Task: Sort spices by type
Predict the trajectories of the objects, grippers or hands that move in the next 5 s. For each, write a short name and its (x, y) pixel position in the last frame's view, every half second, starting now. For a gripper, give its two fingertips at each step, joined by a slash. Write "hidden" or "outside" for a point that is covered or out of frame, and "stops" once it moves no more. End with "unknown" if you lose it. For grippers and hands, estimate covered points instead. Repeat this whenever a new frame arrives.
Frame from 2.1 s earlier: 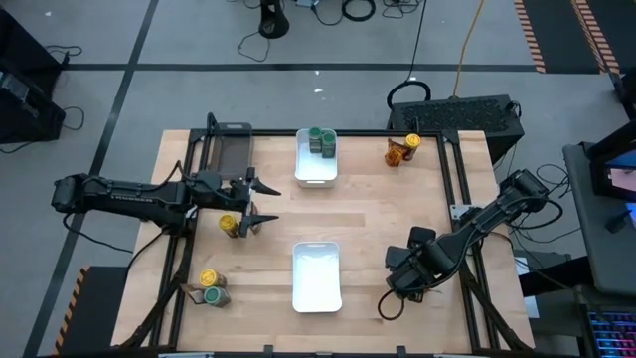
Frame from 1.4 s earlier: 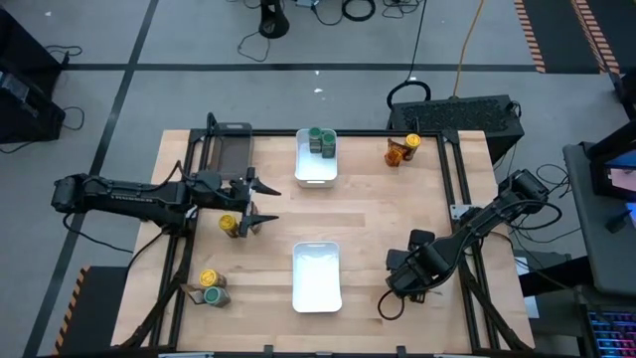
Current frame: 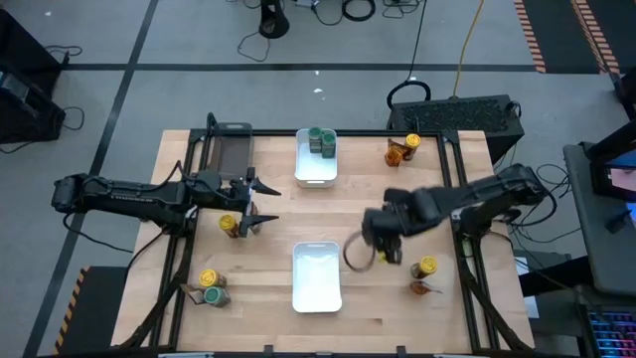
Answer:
robot's left gripper: (282, 195)/(279, 217) (282, 195)/(279, 217) (281, 194)/(279, 216) (281, 191)/(280, 214) (281, 190)/(280, 213) (280, 190)/(280, 212) (274, 174)/(280, 194) (275, 174)/(280, 195) (275, 174)/(280, 195) (275, 174)/(280, 195) (277, 190)/(278, 210)
robot's right gripper: (380, 236)/(382, 223) (344, 186)/(346, 173) (326, 163)/(326, 151) (326, 155)/(328, 144) (328, 154)/(332, 144) (327, 154)/(332, 145) (329, 151)/(335, 143) (329, 157)/(335, 148) (329, 159)/(337, 147) (326, 152)/(333, 140) (322, 178)/(325, 162)

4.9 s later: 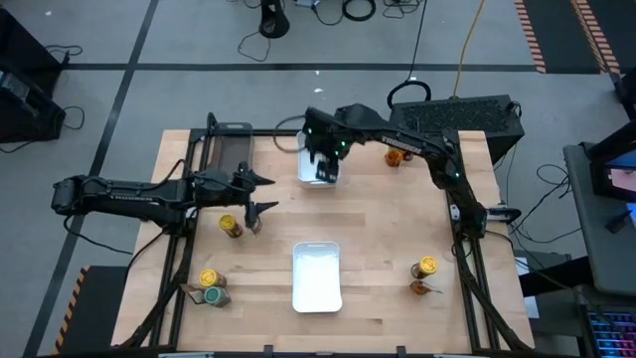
robot's left gripper: (276, 183)/(279, 203) (262, 229)/(258, 248) (232, 262)/(233, 282) (235, 280)/(227, 302) (239, 283)/(224, 302) (228, 292)/(211, 309) (223, 291)/(205, 305) (223, 289)/(204, 303) (221, 290)/(207, 301) (232, 284)/(220, 296) (262, 229)/(256, 244)
robot's right gripper: (324, 169)/(329, 154) (315, 212)/(313, 195) (312, 229)/(309, 210) (309, 228)/(307, 208) (309, 225)/(307, 206) (309, 222)/(307, 202) (309, 218)/(307, 199) (309, 218)/(307, 199) (308, 218)/(306, 198) (309, 218)/(307, 199) (324, 217)/(322, 199)

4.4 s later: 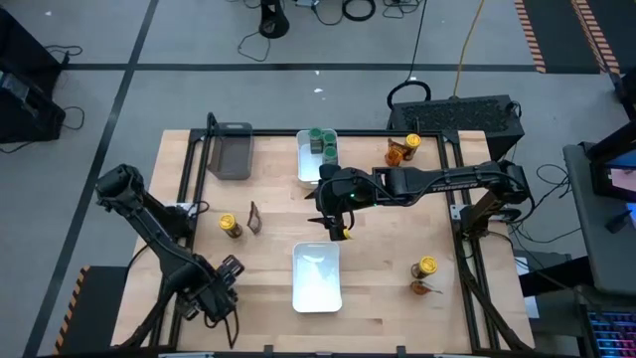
robot's left gripper: (227, 287)/(214, 299) (253, 241)/(246, 256) (287, 189)/(287, 203) (300, 193)/(300, 205) (304, 190)/(303, 209) (295, 174)/(294, 194) (276, 172)/(279, 193) (277, 184)/(280, 204) (278, 188)/(280, 210) stops
robot's right gripper: (308, 218)/(306, 198) (321, 219)/(319, 200) (342, 201)/(344, 184) (355, 199)/(358, 184) (353, 198)/(356, 182) (353, 198)/(356, 182) (351, 197)/(354, 180) (335, 194)/(339, 178) (312, 198)/(315, 183) (302, 201)/(304, 183) (301, 208)/(304, 187)

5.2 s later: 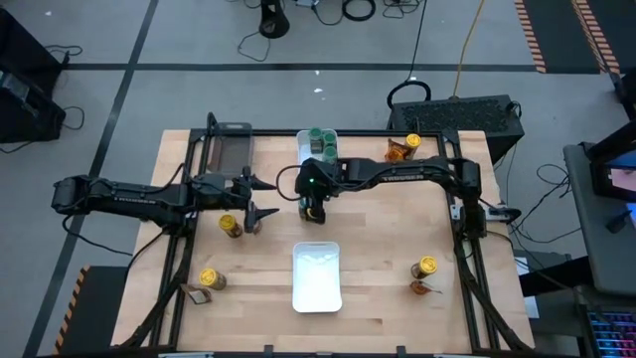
green-lidded spice jar: (305, 207) (305, 207) (305, 207) (304, 196) (305, 164) (310, 155) (313, 157) stops
robot's right gripper: (301, 210)/(304, 189) (301, 214)/(303, 193) (301, 209)/(303, 195) (300, 196)/(301, 184) (304, 162)/(305, 150) (307, 153)/(308, 142) (310, 156)/(311, 145) (313, 159)/(314, 148) (313, 161)/(314, 149) (314, 161)/(315, 145) (314, 154)/(316, 137)

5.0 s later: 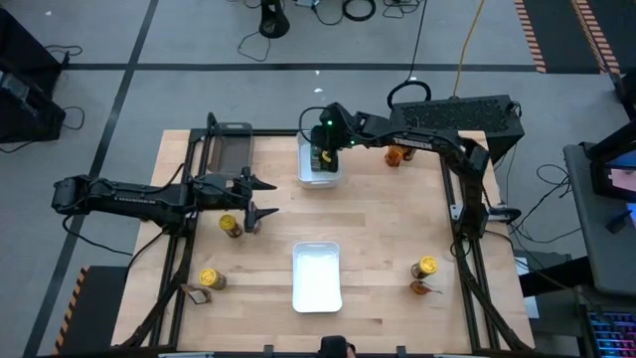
robot's left gripper: (277, 188)/(279, 210) (278, 187)/(280, 209) (279, 199)/(279, 216) (280, 210)/(276, 229) (282, 208)/(283, 231) (290, 205)/(290, 228) (281, 198)/(282, 222) stops
robot's right gripper: (314, 154)/(316, 137) (320, 175)/(323, 157) (337, 243)/(335, 223) (340, 271)/(338, 249) (340, 266)/(340, 243) (367, 264)/(372, 243) (406, 277)/(415, 260) (419, 289)/(428, 273) (421, 297)/(427, 279) (421, 292)/(426, 275) (428, 290)/(432, 278)

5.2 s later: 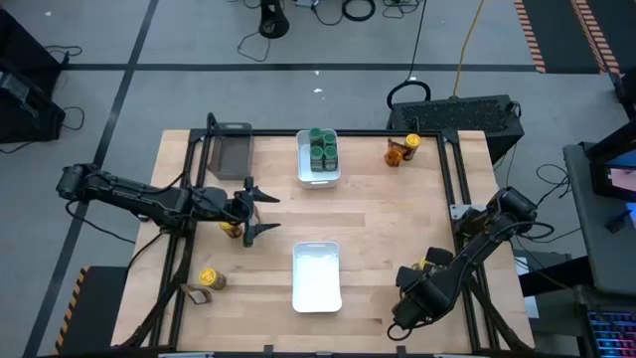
robot's right gripper: (430, 288)/(433, 278) (432, 282)/(432, 281) (418, 277)/(418, 277) (416, 285)/(418, 278) (422, 290)/(427, 277) (430, 293)/(434, 280) (434, 286)/(435, 286) (433, 285)/(433, 285) (428, 283)/(428, 283) (430, 293)/(429, 282) (429, 299)/(429, 283)

